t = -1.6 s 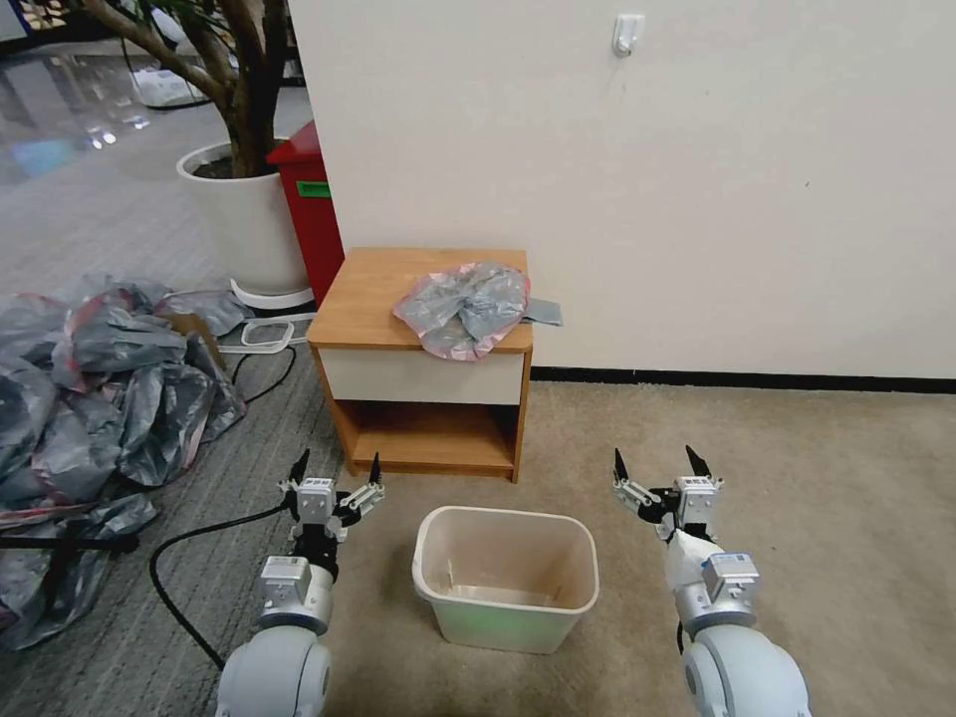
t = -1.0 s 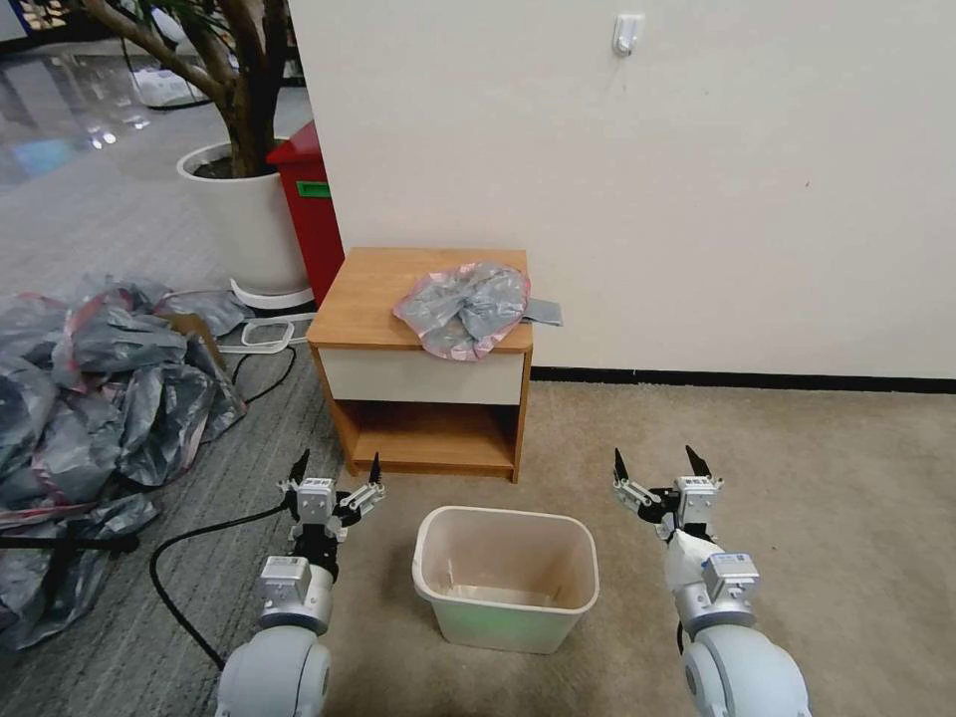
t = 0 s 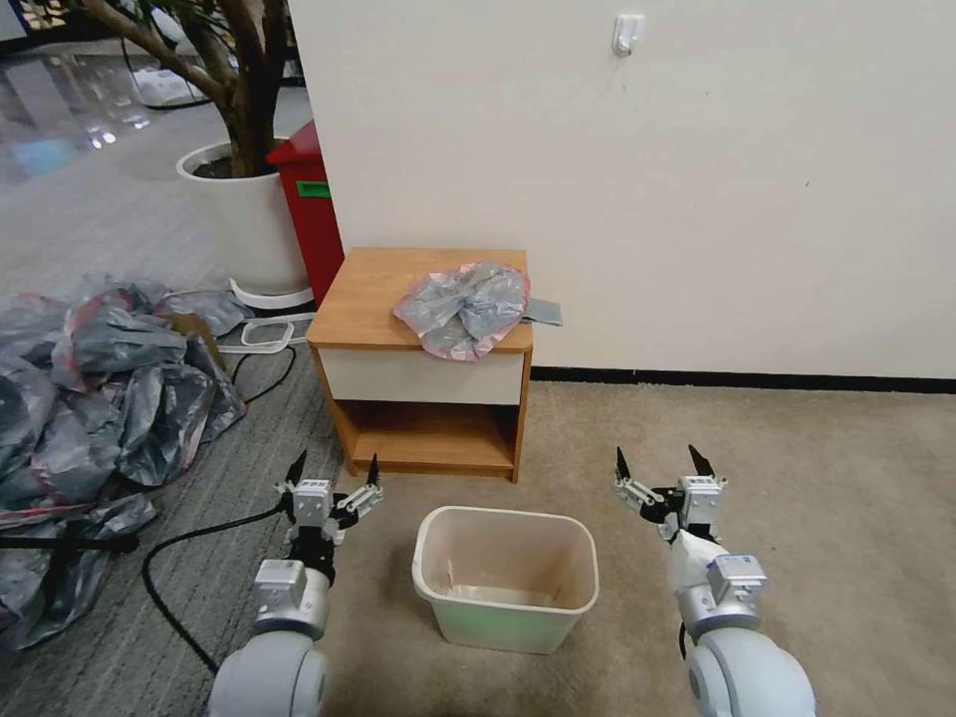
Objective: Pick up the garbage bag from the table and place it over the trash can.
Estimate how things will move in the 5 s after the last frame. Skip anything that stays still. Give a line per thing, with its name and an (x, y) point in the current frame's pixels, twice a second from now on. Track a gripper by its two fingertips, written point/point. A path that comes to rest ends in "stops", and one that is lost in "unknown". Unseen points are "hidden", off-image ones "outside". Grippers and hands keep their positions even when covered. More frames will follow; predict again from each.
gray garbage bag with red drawstring: (469, 311) (469, 311) (469, 311) (469, 311) (469, 311) (469, 311) (468, 316) (462, 340) (456, 383) (449, 501) (446, 561)
robot's left gripper: (309, 451)/(377, 454) (271, 468)/(352, 468) (239, 489)/(326, 489) (233, 486)/(322, 487) (222, 490)/(312, 489) (220, 493)/(310, 491) (224, 495)/(313, 494) (225, 494)/(314, 494) (231, 492)/(320, 493) stops
robot's right gripper: (688, 449)/(618, 451) (741, 437)/(657, 428) (710, 455)/(638, 442) (613, 379)/(593, 340) (573, 342)/(563, 297) (554, 337)/(547, 303) (547, 315)/(545, 305) (546, 314)/(546, 313) (543, 361)/(543, 361) (522, 441)/(522, 441) (537, 511)/(537, 511)

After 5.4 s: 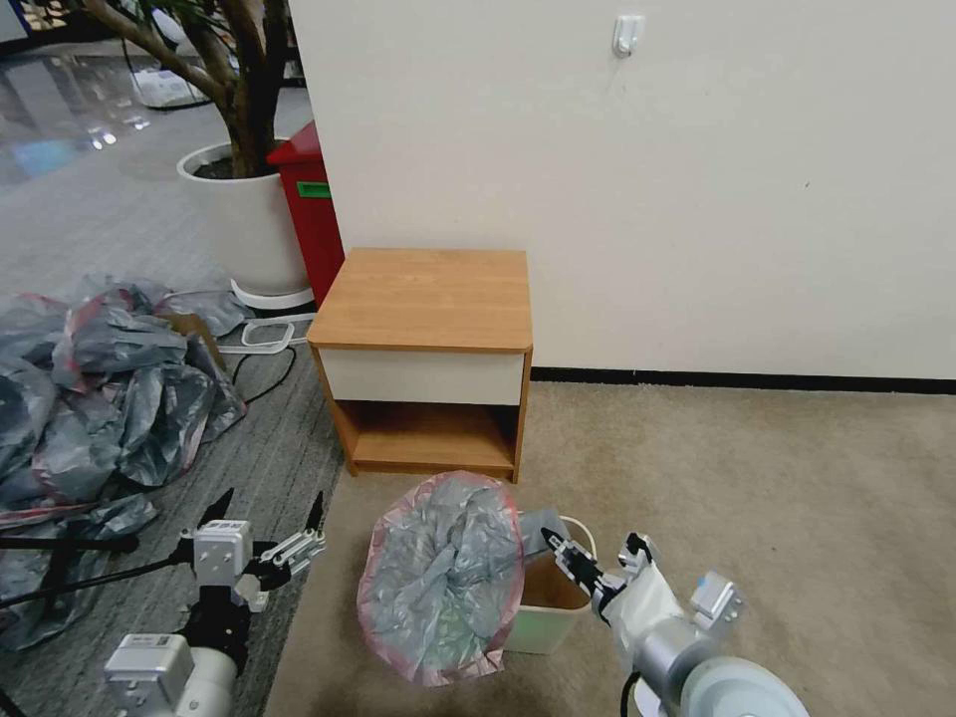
gray garbage bag with red drawstring: (448, 577) (450, 577) (450, 577) (450, 577) (454, 575) (460, 567) (466, 559) (462, 541) (456, 516) (458, 509) (462, 516)
cream plastic trash can: (505, 578) (505, 578) (505, 578) (505, 578) (505, 578) (506, 577) (506, 576) (497, 551) (495, 523) (499, 517) (505, 520)
robot's left gripper: (236, 491)/(323, 493) (269, 486)/(352, 493) (323, 508)/(397, 519) (371, 515)/(428, 525) (394, 524)/(433, 532) (411, 510)/(438, 516) (422, 522)/(441, 526) (422, 501)/(427, 502) (419, 461)/(424, 462) (424, 452)/(429, 453) (426, 458)/(432, 459)
robot's right gripper: (557, 546)/(546, 534) (611, 557)/(580, 522) (659, 537)/(619, 496) (695, 545)/(654, 500) (703, 552)/(661, 504) (704, 557)/(663, 508) (702, 556)/(662, 508) (673, 522)/(623, 490) (559, 504)/(506, 492) (548, 503)/(497, 486) (516, 492)/(487, 483)

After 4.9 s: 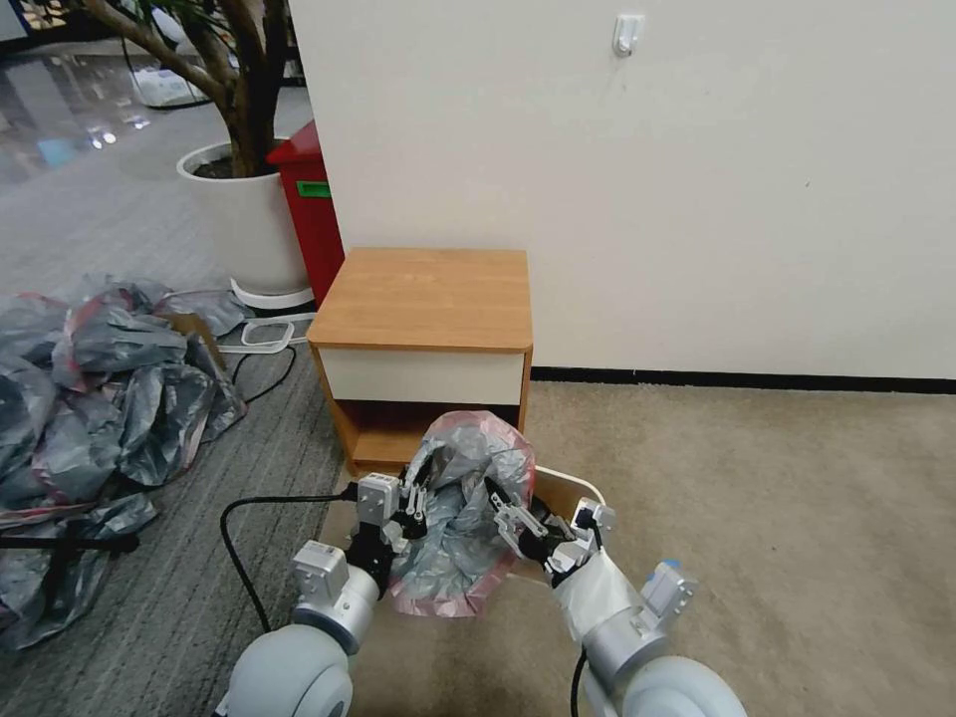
gray garbage bag with red drawstring: (462, 514) (462, 526) (482, 529) (502, 522) (500, 512) (475, 495) (451, 477) (452, 468) (465, 471) stops
cream plastic trash can: (503, 518) (509, 529) (503, 527) (507, 527) (500, 517) (477, 496) (454, 475) (455, 468) (468, 472) stops
robot's left gripper: (426, 456)/(432, 457) (427, 476)/(432, 476) (424, 482)/(429, 482) (428, 482)/(433, 482) (423, 478)/(427, 478) (395, 468)/(400, 468) (372, 456)/(376, 455) (375, 450)/(379, 449) (389, 455)/(393, 454) stops
robot's right gripper: (521, 493)/(488, 483) (502, 489)/(496, 488) (545, 450)/(545, 450) (576, 425)/(576, 425) (599, 455)/(583, 455) (595, 488)/(548, 480) (540, 552)/(499, 526) (501, 546)/(464, 519) (489, 538)/(457, 515) (474, 531)/(462, 522) (467, 535)/(467, 535)

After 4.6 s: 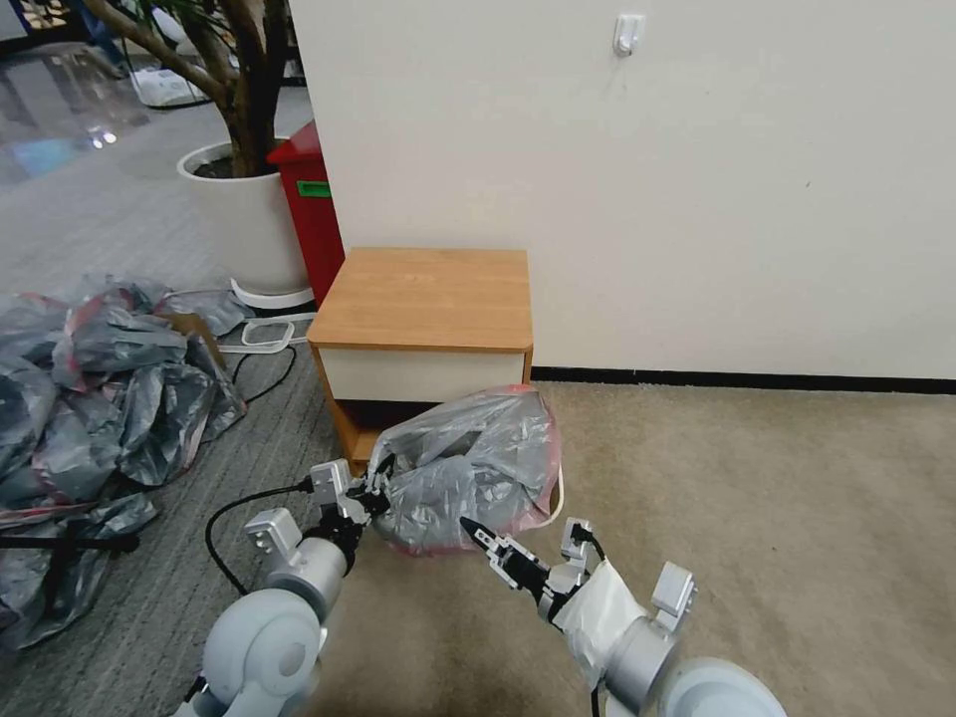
gray garbage bag with red drawstring: (466, 470) (467, 473) (468, 476) (466, 479) (459, 481) (465, 482) (474, 482) (479, 483) (485, 484) stops
cream plastic trash can: (469, 472) (467, 474) (466, 477) (462, 479) (455, 480) (461, 481) (472, 482) (477, 483) (482, 484) stops
robot's left gripper: (389, 455)/(393, 454) (390, 452)/(394, 451) (386, 451)/(390, 449) (382, 453)/(386, 451) (375, 456)/(379, 454) (382, 456)/(386, 454) (394, 455)/(398, 453) (397, 454)/(401, 453) (403, 459)/(407, 457) (406, 462)/(410, 460) (410, 470)/(413, 468)
robot's right gripper: (473, 530)/(464, 523) (467, 541)/(466, 541) (499, 543)/(499, 543) (515, 554)/(514, 553) (577, 541)/(548, 534) (608, 446)/(561, 428) (588, 450)/(546, 434) (576, 444)/(560, 437) (575, 434)/(574, 434) (581, 430)/(580, 429) (593, 413)/(593, 413)

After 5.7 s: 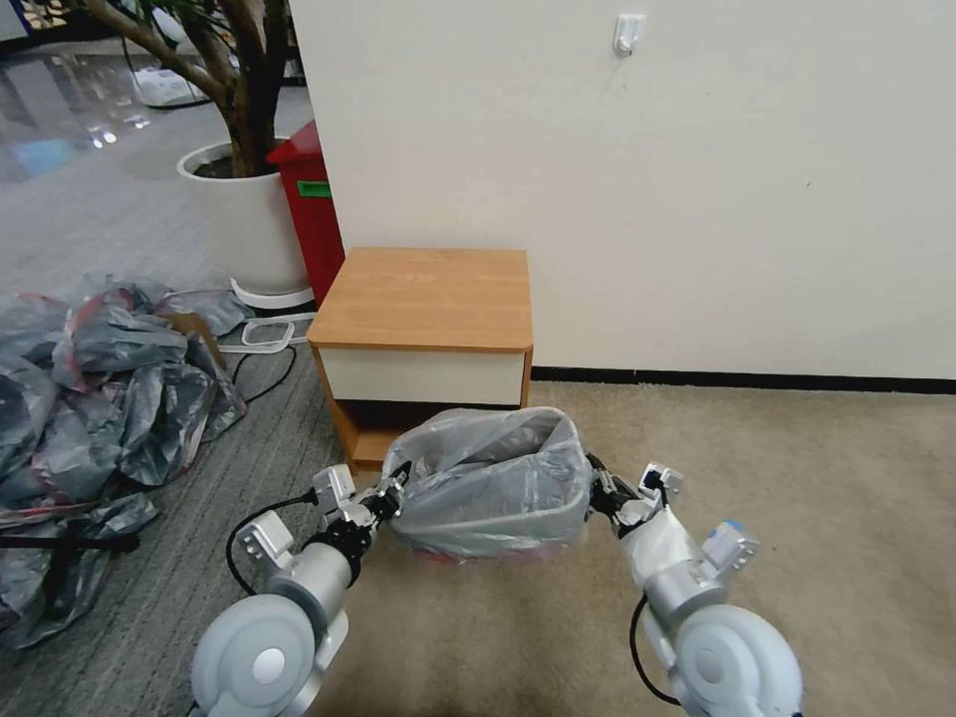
gray garbage bag with red drawstring: (487, 484) (487, 487) (475, 482) (475, 499) (480, 506) (482, 503) (489, 499) (494, 498) (502, 495) (509, 500) (516, 505)
cream plastic trash can: (487, 484) (487, 484) (475, 482) (475, 500) (481, 510) (484, 507) (491, 503) (496, 503) (503, 500) (510, 505) (517, 510)
robot's left gripper: (407, 464)/(410, 462) (406, 458)/(409, 456) (394, 462)/(398, 460) (396, 465)/(400, 464) (409, 457)/(413, 457) (412, 452)/(416, 452) (416, 450)/(421, 450) (421, 449)/(426, 450) (427, 440)/(431, 441) (431, 440)/(436, 441) (445, 443)/(450, 444)
robot's right gripper: (579, 449)/(579, 449) (577, 462)/(577, 462) (602, 437)/(585, 427) (532, 379)/(492, 393) (425, 465)/(417, 475) (443, 473)/(443, 473) (454, 484)/(454, 484) (467, 479)/(467, 480) (467, 494)/(467, 494) (472, 495)/(472, 495) (474, 503)/(473, 504)

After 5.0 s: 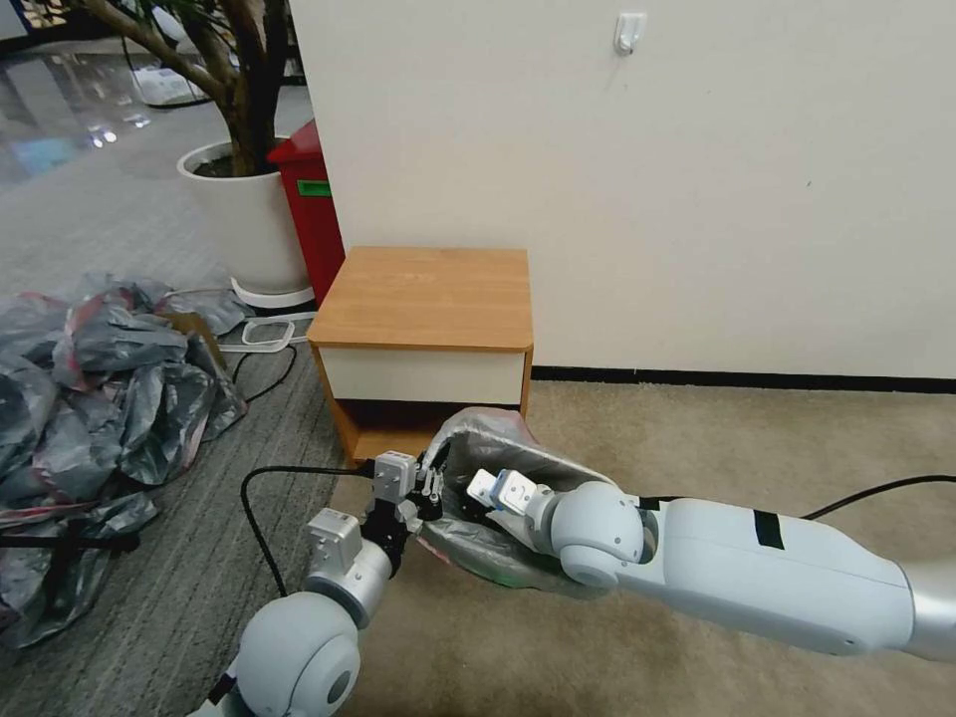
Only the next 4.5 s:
gray garbage bag with red drawstring: (515, 505) (518, 507) (519, 509) (518, 509) (516, 509) (510, 516) (521, 551) (527, 588) stops
cream plastic trash can: (517, 509) (519, 512) (521, 513) (519, 514) (517, 514) (511, 520) (521, 555) (527, 590) stops
robot's left gripper: (443, 442)/(448, 443) (449, 444)/(454, 445) (453, 443)/(457, 444) (451, 451)/(455, 452) (452, 458)/(456, 459) (437, 472)/(440, 472) (446, 511)/(450, 510) (451, 542)/(455, 542) (428, 547)/(450, 544) (403, 537)/(458, 531)
robot's right gripper: (473, 502)/(473, 502) (479, 507)/(479, 507) (482, 508)/(482, 508) (478, 504)/(478, 504) (490, 495)/(490, 495) (518, 475)/(512, 479) (662, 419)/(614, 425) (724, 437)/(651, 435) (714, 444)/(642, 441) (707, 465)/(637, 460)

